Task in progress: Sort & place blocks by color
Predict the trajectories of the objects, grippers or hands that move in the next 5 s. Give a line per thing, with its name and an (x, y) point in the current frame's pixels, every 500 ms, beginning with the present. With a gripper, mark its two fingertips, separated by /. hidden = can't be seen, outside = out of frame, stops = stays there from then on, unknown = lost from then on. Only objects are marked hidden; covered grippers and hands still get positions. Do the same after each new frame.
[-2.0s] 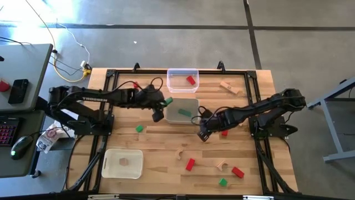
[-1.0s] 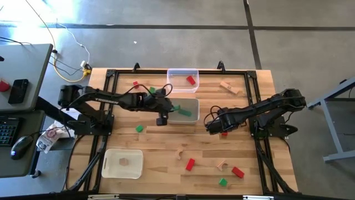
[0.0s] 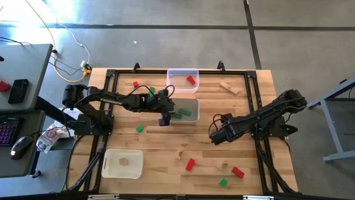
robot's right gripper: (227, 132)/(231, 131) (227, 129)/(231, 128) (230, 124)/(234, 123) (233, 125)/(237, 124) (225, 126)/(230, 126) (222, 127)/(229, 126) (222, 131)/(229, 130) (222, 132)/(228, 131) (223, 132)/(227, 132) (216, 128)/(219, 127) (207, 117)/(210, 116)

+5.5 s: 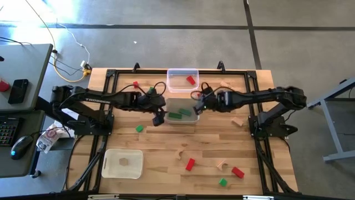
red block: (199, 96) (197, 81) (195, 68) (191, 72) (190, 78) (190, 81) (186, 86) stops
robot's left gripper: (165, 105)/(167, 112) (163, 109)/(164, 116) (162, 103)/(164, 110) (161, 101)/(163, 108) (161, 101)/(163, 108) (157, 96)/(159, 103) (151, 94)/(154, 100) (153, 101)/(156, 107) (145, 112)/(147, 119) (141, 120)/(144, 126) (137, 123)/(141, 128)
robot's right gripper: (200, 100)/(203, 99) (196, 85)/(199, 84) (193, 71)/(196, 70) (189, 78)/(191, 76) (190, 82)/(192, 80) (190, 82)/(195, 79) (189, 84)/(193, 81) (198, 91)/(202, 87) (201, 101)/(205, 97) (200, 104)/(204, 100) (199, 105)/(204, 101)

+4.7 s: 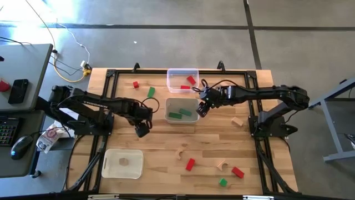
robot's left gripper: (139, 122)/(142, 128) (137, 123)/(141, 129) (138, 125)/(141, 131) (138, 126)/(141, 131) (143, 128)/(144, 131) (153, 124)/(153, 128) (169, 117)/(170, 120) (175, 106)/(176, 109) (174, 107)/(175, 110) (174, 106)/(176, 111) (171, 106)/(173, 112)
robot's right gripper: (199, 105)/(204, 101) (199, 105)/(203, 101) (199, 105)/(203, 101) (200, 104)/(204, 100) (201, 104)/(205, 100) (207, 105)/(211, 100) (215, 102)/(221, 98) (218, 96)/(224, 93) (221, 91)/(227, 89) (224, 88)/(229, 85) (220, 83)/(225, 80)

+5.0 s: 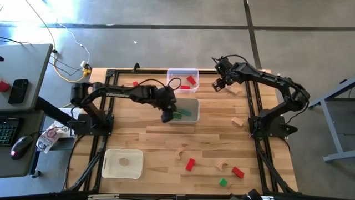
long plain wooden block: (229, 88) (229, 88) (229, 88) (230, 88) (230, 89) (231, 89) hidden hidden hidden (196, 95) (195, 93)
robot's left gripper: (171, 106)/(173, 112) (167, 114)/(168, 121) (166, 116)/(166, 124) (166, 115)/(167, 123) (166, 115)/(167, 123) (166, 115)/(167, 123) (166, 109)/(168, 117) (166, 103)/(169, 109) (175, 95)/(179, 101) (179, 94)/(183, 99) (186, 94)/(190, 99)
robot's right gripper: (220, 83)/(225, 80) (222, 84)/(227, 80) (225, 87)/(228, 83) (227, 90)/(231, 86) (230, 92)/(232, 90) (229, 92)/(231, 90) (226, 93)/(228, 91) (219, 94)/(222, 92) (206, 98)/(208, 96) (197, 100)/(198, 97) (196, 95)/(198, 92)

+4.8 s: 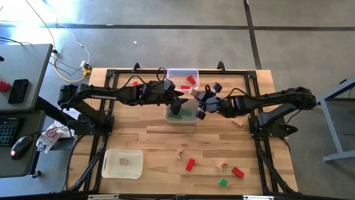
long plain wooden block: (195, 94) (193, 92) (191, 91) (189, 92) (187, 106) (185, 116) stops
robot's left gripper: (184, 94)/(188, 99) (188, 89)/(192, 95) (188, 86)/(192, 92) (189, 87)/(192, 91) (191, 91)/(191, 92) (188, 94)/(188, 95) (184, 95)/(185, 99) (178, 103)/(178, 112) (181, 109)/(180, 117) (185, 112)/(184, 121) (187, 112)/(186, 120)

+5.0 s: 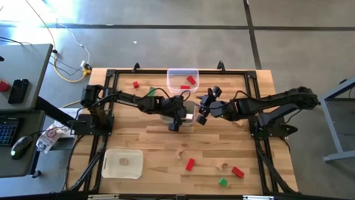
long plain wooden block: (184, 116) (184, 116) (184, 116) (184, 116) (184, 116) (188, 112) (186, 112) (166, 123) (145, 134) (132, 150) (127, 160)
grey plastic container: (178, 112) (178, 112) (178, 112) (178, 112) (179, 112) (181, 109) (185, 110) stops
robot's left gripper: (187, 112)/(186, 120) (188, 113)/(186, 121) (188, 113)/(186, 121) (188, 114)/(187, 120) (188, 115)/(188, 118) (192, 110)/(191, 113) (189, 110)/(189, 113) (176, 109)/(175, 112) (146, 128)/(146, 132) (133, 150)/(132, 154) (131, 158)/(130, 163)
robot's right gripper: (194, 103)/(196, 98) (194, 103)/(196, 98) (194, 103)/(196, 98) (194, 103)/(196, 98) (194, 103)/(197, 98) (199, 105)/(202, 100) (200, 105)/(202, 100) (199, 107)/(202, 103) (200, 111)/(203, 107) stops

